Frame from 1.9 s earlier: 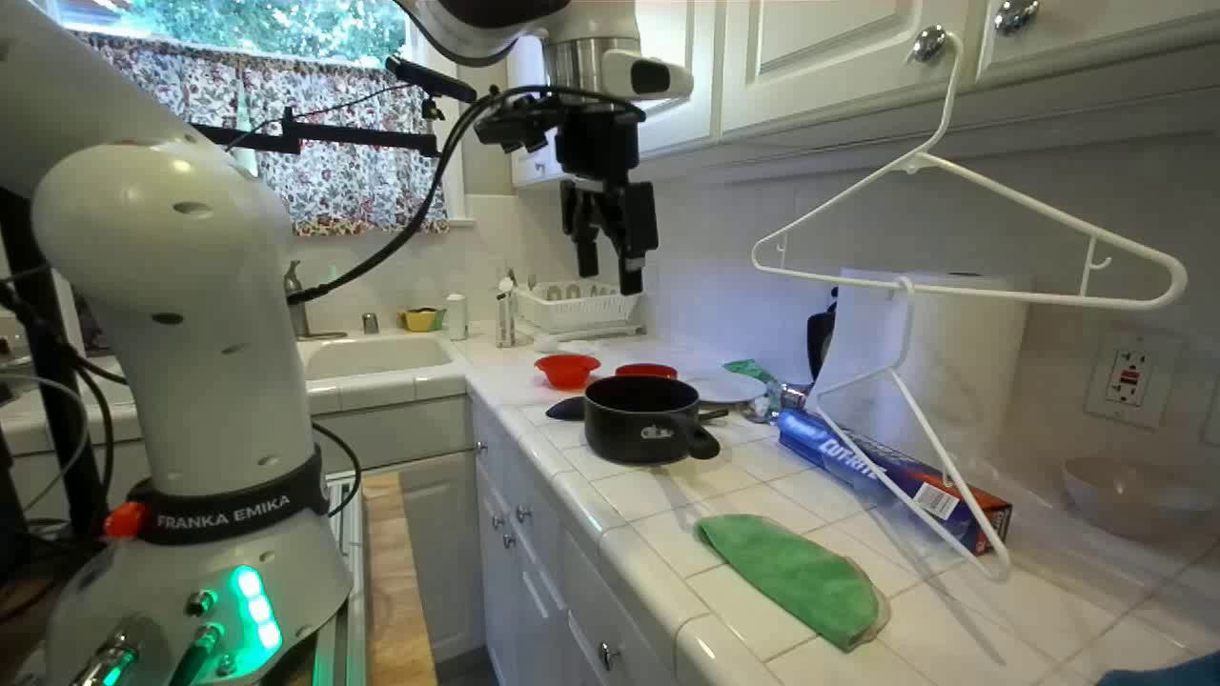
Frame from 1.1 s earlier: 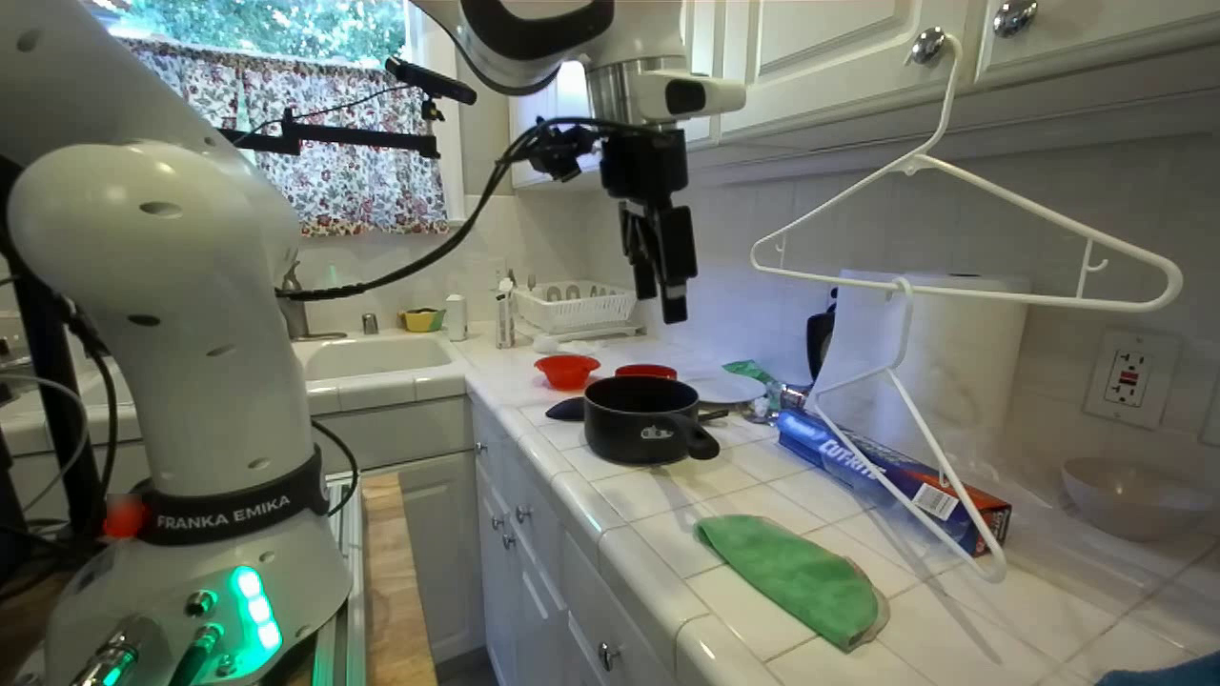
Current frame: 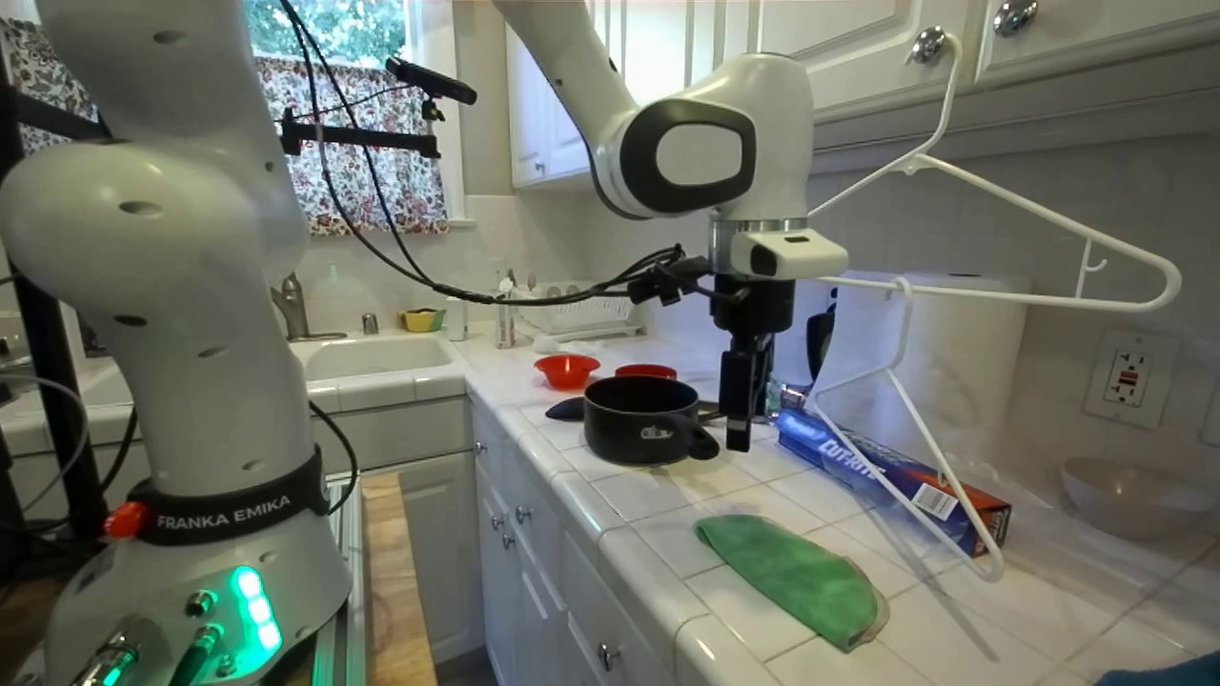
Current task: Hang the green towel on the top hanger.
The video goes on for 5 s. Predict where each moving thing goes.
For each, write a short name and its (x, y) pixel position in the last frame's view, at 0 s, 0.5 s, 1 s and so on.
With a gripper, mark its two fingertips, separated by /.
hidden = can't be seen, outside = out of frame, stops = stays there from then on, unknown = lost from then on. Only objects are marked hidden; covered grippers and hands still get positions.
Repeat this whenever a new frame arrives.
green towel: (793, 575) (793, 575) (793, 575) (793, 575) (795, 576) (803, 576) (815, 569) (821, 542) (821, 480) (845, 429) (888, 377)
gripper: (739, 449)/(755, 416) (717, 485)/(744, 456) (706, 514)/(739, 485) (704, 522)/(736, 494) (705, 535)/(736, 507) (716, 545)/(732, 529) (744, 532)/(746, 531) (783, 475)/(784, 473) (800, 421)/(801, 419) (827, 370)/(827, 368) (868, 315)/(868, 314)

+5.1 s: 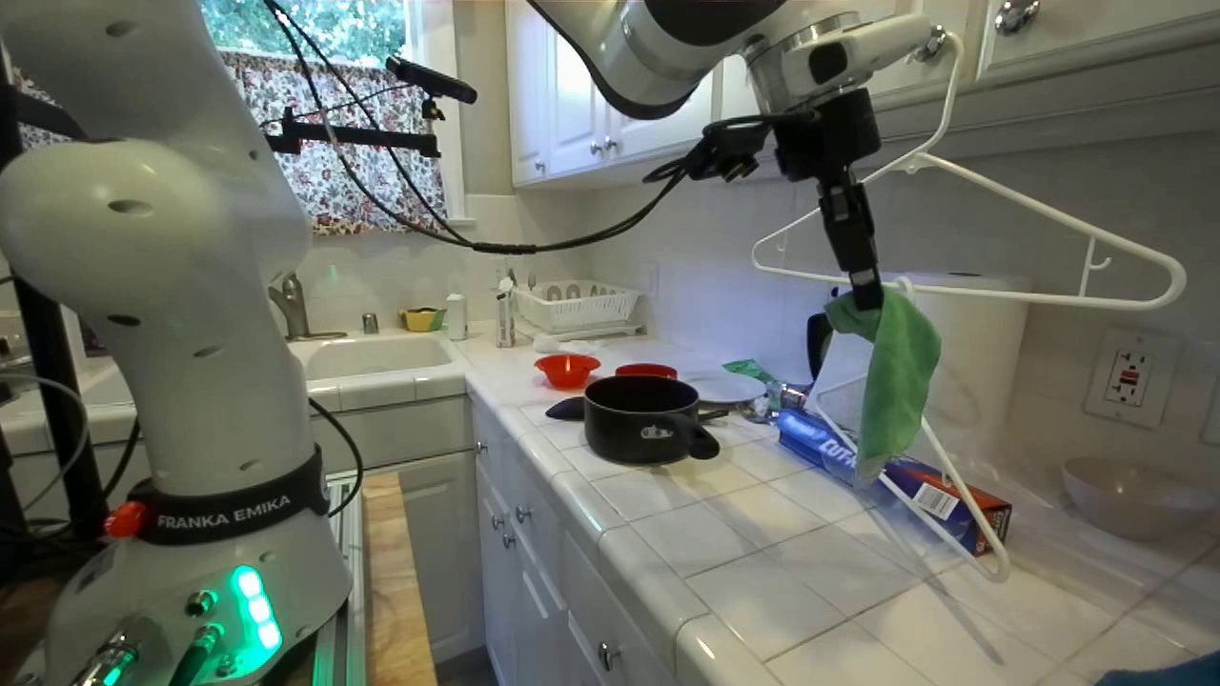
green towel: (894, 370) (951, 304) (970, 270) (983, 278) (977, 285) (976, 287) (974, 275) (969, 252) (980, 269) (965, 299) (965, 305)
white plastic hanger: (947, 221) (947, 221) (947, 221) (946, 220) (953, 219) (962, 218) (969, 216) (982, 215) (998, 208) (988, 215) (987, 215)
white plastic hanger: (907, 436) (904, 436) (907, 433) (907, 431) (917, 422) (924, 412) (937, 408) (946, 414) (959, 421) (962, 426) (949, 424)
gripper: (874, 307)/(874, 305) (931, 235)/(930, 234) (954, 195)/(953, 194) (967, 211)/(966, 210) (962, 218)/(961, 216) (954, 228)/(954, 226) (965, 210)/(964, 209) (958, 185)/(957, 183) (955, 199)/(954, 198) (944, 247)/(942, 246) (943, 246)/(941, 245)

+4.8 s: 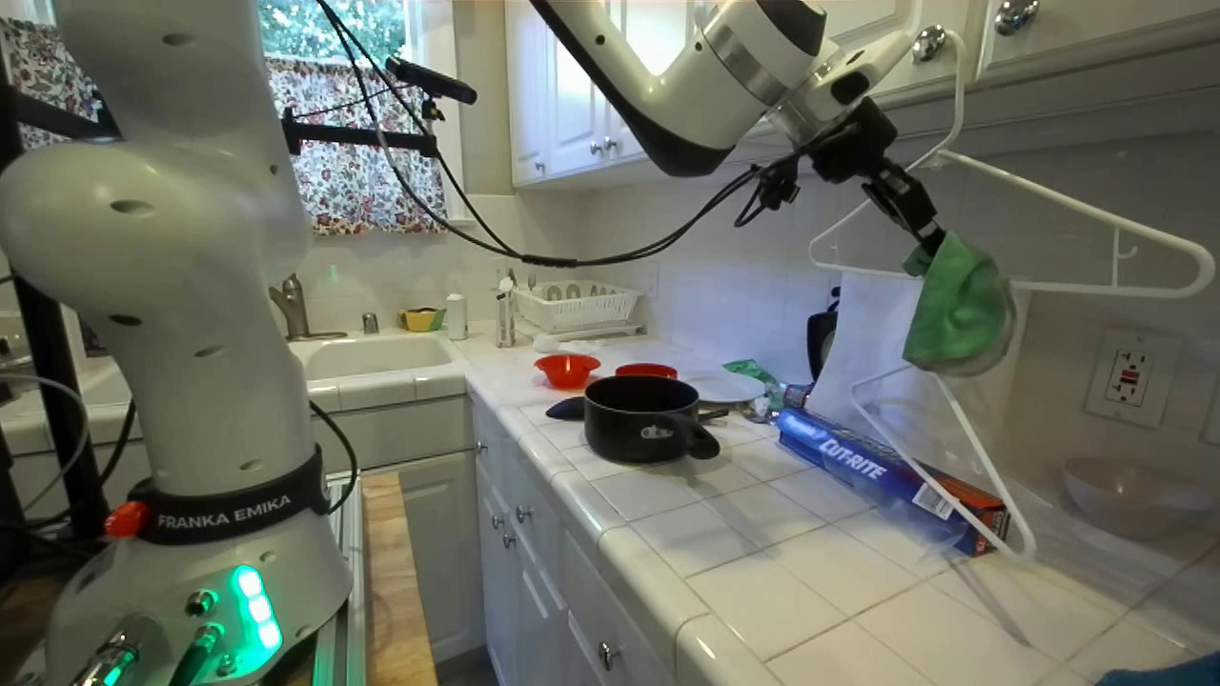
green towel: (959, 307) (973, 301) (981, 290) (989, 278) (984, 281) (967, 296) (950, 306) (933, 313) (904, 319) (927, 320) (923, 322)
white plastic hanger: (982, 217) (994, 212) (994, 212) (994, 213) (981, 216) (959, 220) (945, 221) (936, 221) (918, 221) stops
white plastic hanger: (940, 425) (963, 423) (961, 421) (957, 418) (940, 418) (911, 419) (889, 418) (874, 417) (857, 415) (890, 418) (874, 419)
gripper: (941, 249)/(939, 248) (947, 243)/(945, 241) (947, 244)/(944, 243) (965, 234)/(963, 234) (1002, 196)/(998, 198) (1003, 224)/(985, 229) (1011, 234)/(961, 248) (991, 233)/(935, 243) (919, 276)/(879, 266) (888, 244)/(849, 237) (834, 256)/(801, 243)

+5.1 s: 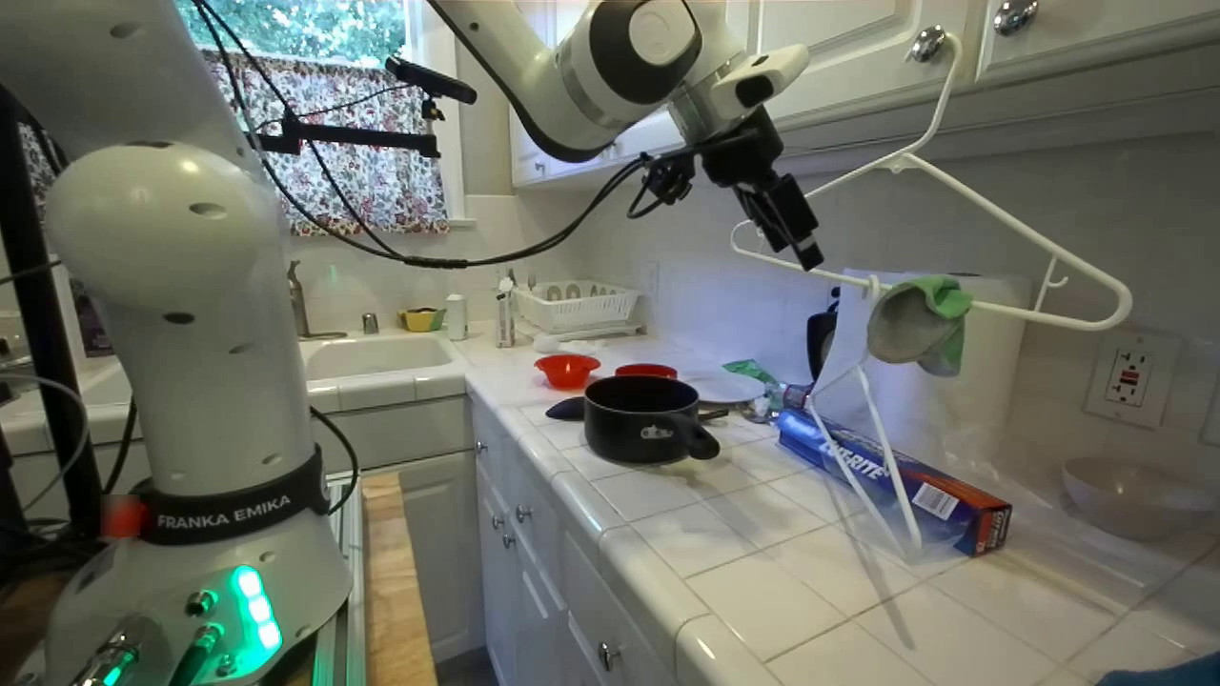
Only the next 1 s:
gripper: (814, 263)/(785, 247) (771, 238)/(744, 224) (743, 217)/(714, 212)

